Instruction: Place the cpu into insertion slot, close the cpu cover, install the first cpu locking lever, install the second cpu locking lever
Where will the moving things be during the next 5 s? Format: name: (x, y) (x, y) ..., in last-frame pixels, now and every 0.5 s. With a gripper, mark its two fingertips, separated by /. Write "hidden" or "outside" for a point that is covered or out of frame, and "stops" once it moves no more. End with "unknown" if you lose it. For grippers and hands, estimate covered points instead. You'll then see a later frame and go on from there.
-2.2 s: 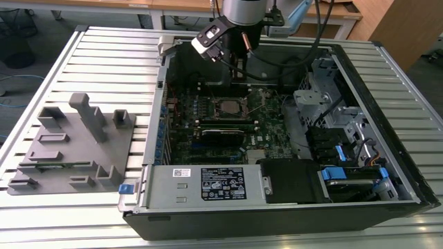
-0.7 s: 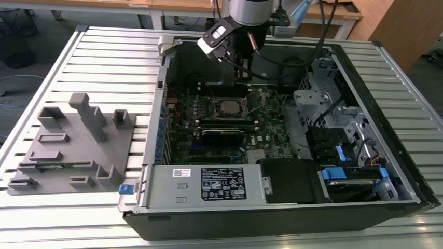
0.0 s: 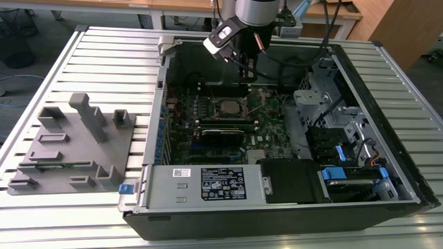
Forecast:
gripper: (243, 95)/(243, 95) (246, 95)/(246, 95) (249, 95)/(249, 95) (252, 95)/(252, 95) (256, 95)/(256, 95) (259, 95)/(259, 95) (262, 95)/(262, 95) (266, 95)/(266, 95) (269, 95)/(269, 95) (273, 95)/(273, 95) (273, 95)/(273, 95)

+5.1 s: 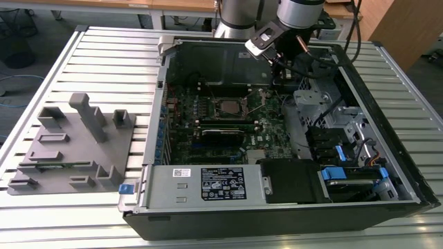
gripper: (273, 95)/(273, 95) (274, 95)/(274, 95) (274, 97)/(274, 97) (274, 99)/(274, 99) (273, 101)/(273, 101) (273, 102)/(273, 102) (273, 103)/(273, 103) (272, 103)/(272, 103) (270, 103)/(270, 103) (267, 103)/(267, 103) (262, 103)/(262, 103)

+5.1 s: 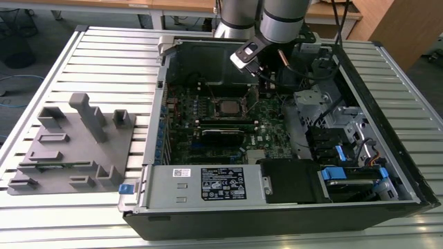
metal cpu cover: (251, 100) (249, 99) (248, 99) (246, 99) (245, 99) (239, 102) (230, 107) stops
gripper: (261, 103)/(261, 103) (260, 103)/(260, 103) (260, 103)/(260, 103) (259, 103)/(259, 103) (254, 102)/(254, 102) (249, 102)/(249, 102) stops

